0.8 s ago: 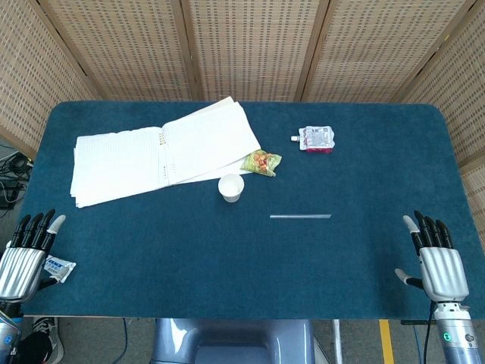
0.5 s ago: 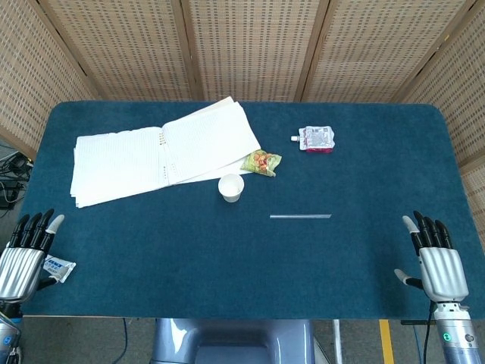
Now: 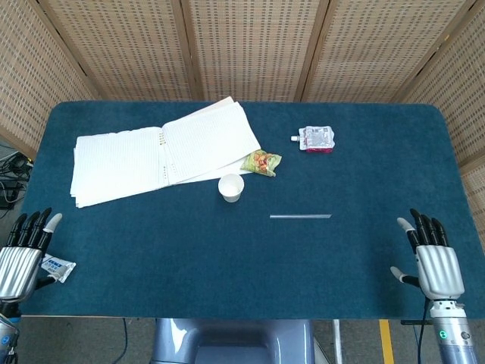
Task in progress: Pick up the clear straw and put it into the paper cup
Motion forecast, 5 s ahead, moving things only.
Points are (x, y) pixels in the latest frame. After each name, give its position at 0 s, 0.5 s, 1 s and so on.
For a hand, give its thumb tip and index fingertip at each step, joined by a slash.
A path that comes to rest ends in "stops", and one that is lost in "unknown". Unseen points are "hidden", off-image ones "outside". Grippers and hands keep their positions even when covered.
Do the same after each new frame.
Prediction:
clear straw: (301, 217) (301, 217) (301, 217) (301, 217) (301, 217) (301, 217) (300, 217) (298, 212) (287, 191) (269, 165) (254, 157)
left robot hand: (58, 278)/(61, 215) (55, 275)/(58, 212) (57, 273)/(60, 211) (59, 273)/(64, 211) (60, 272)/(65, 210) (61, 272)/(66, 210) (60, 272)/(65, 210) (60, 272)/(65, 210) (61, 272)/(67, 210) stops
right robot hand: (392, 268)/(399, 219) (347, 238)/(348, 205) (307, 227)/(309, 208) (294, 222)/(296, 209) (294, 221)/(296, 210) (293, 221)/(295, 212) (292, 220)/(294, 214) (290, 214)/(291, 209) (281, 191)/(282, 186) (267, 165)/(268, 159) (253, 157)/(254, 151)

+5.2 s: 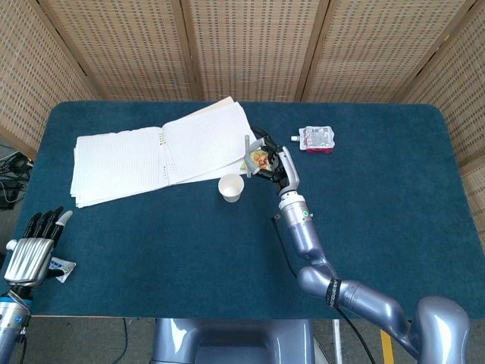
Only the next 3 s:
clear straw: (248, 157) (235, 166) (229, 169) (224, 175) (217, 184) stops
right robot hand: (246, 158)/(248, 151) (234, 166)/(235, 160) (227, 168)/(228, 163) (226, 171)/(229, 159) (237, 179)/(243, 151) (294, 197)/(299, 159) (365, 236)/(368, 186)

